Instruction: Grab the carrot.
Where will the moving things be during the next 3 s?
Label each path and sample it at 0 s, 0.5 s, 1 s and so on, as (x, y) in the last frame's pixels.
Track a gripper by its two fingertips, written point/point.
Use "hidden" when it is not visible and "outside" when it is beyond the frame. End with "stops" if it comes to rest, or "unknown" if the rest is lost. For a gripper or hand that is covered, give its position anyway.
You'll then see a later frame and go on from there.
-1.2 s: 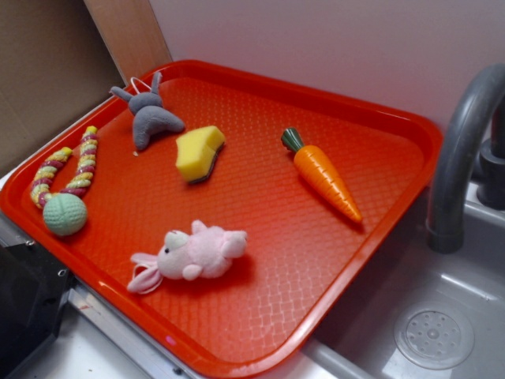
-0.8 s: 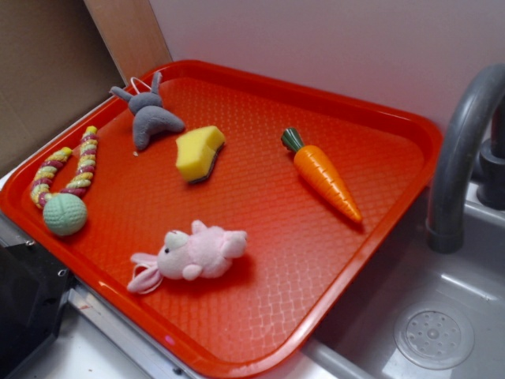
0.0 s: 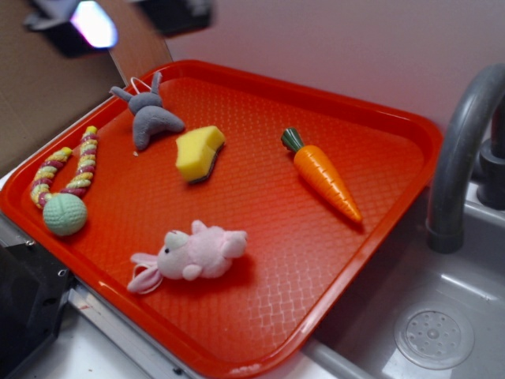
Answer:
orange toy carrot: (321, 174) (321, 174) (321, 174) (321, 174) (318, 179) (219, 101) (159, 54)
robot's right gripper: (113, 53)/(186, 36) (232, 86)/(313, 68) (293, 143)/(367, 129) (298, 172)/(367, 159) (306, 192)/(358, 181) (257, 117)/(310, 111) (144, 23)/(184, 29)

